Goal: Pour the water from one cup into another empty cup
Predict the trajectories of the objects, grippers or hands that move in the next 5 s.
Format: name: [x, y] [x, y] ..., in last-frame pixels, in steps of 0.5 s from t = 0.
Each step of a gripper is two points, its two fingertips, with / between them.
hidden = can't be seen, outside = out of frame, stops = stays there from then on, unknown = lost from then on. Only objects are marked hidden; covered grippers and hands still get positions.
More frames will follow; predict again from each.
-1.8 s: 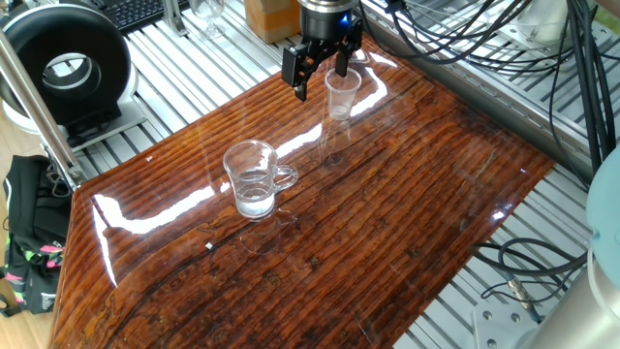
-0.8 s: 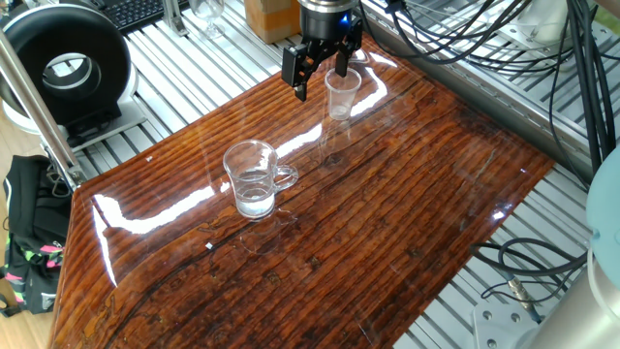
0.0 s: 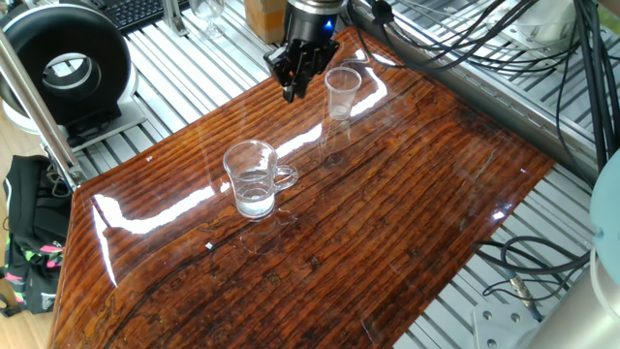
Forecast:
gripper: [292, 99]/[293, 99] [290, 97]/[291, 97] [314, 97]/[315, 97] [325, 101]/[326, 100] [335, 101]/[336, 100] [337, 101]/[338, 101] [333, 103]/[334, 102] [329, 101]/[330, 100] [333, 103]/[333, 102] [334, 109]/[334, 109] [321, 113]/[327, 108]

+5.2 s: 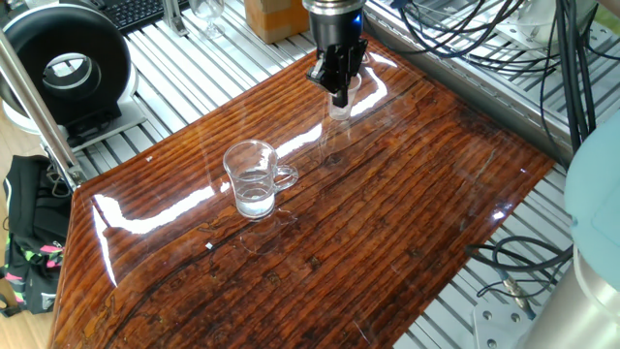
gripper: [338, 106]/[339, 106] [328, 110]/[330, 108] [307, 120]/[317, 112] [299, 142]/[311, 128] [277, 152]/[288, 138] [271, 160]/[281, 145] [273, 160]/[282, 146] [272, 154]/[280, 141] [273, 149]/[281, 138] [270, 150]/[278, 139] [278, 151]/[285, 139]

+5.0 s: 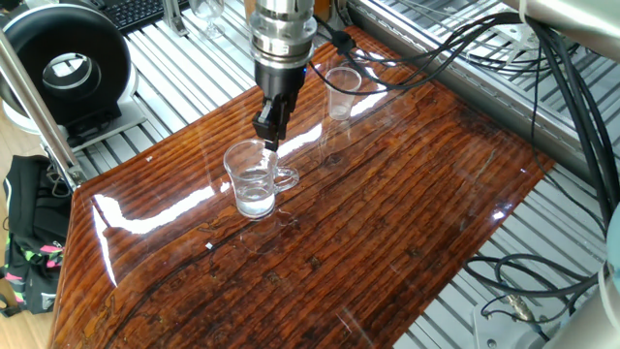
clear glass mug with handle: [256, 179] [255, 178] [255, 177] [257, 175] [260, 173] [269, 165] [274, 161] [278, 163] [285, 166] stops
gripper: [270, 150]/[278, 139] [284, 155]/[289, 142] [287, 172]/[291, 159] [282, 182]/[287, 168] [279, 183]/[283, 171] [283, 177]/[284, 176] [284, 176]/[284, 176] [287, 171]/[288, 171] [293, 171]/[293, 170] [294, 168]/[294, 168] [292, 177]/[293, 177]

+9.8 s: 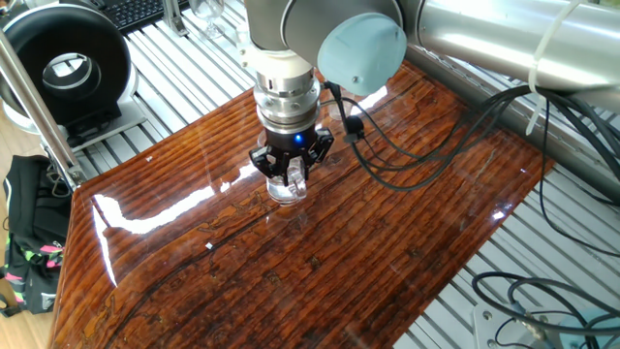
gripper: [284, 183]/[304, 177] [287, 181]/[306, 175] [293, 178]/[311, 171] [297, 173]/[314, 165] [289, 175]/[305, 162] [281, 186]/[289, 171] [265, 198]/[268, 182] [257, 199]/[255, 181] [259, 177]/[255, 161] [272, 154]/[269, 138] [277, 159]/[277, 143]

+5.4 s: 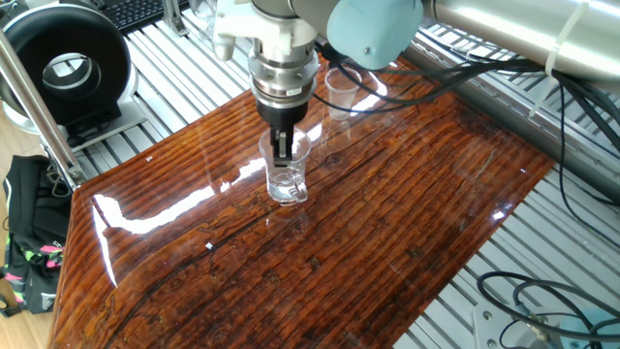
clear glass mug with handle: [286, 165] [286, 165] [284, 164] [281, 163] [278, 166] [277, 165] [280, 161] [280, 161] [286, 159] [297, 156] [302, 156]
gripper: [280, 167]/[281, 151] [282, 167]/[282, 153] [279, 166]/[280, 156] [275, 164]/[276, 161] [269, 161]/[269, 161] [270, 152]/[270, 151] [281, 149]/[282, 148] [286, 151]/[287, 150] [276, 151]/[277, 151] [278, 143]/[279, 143] [282, 145]/[283, 144]

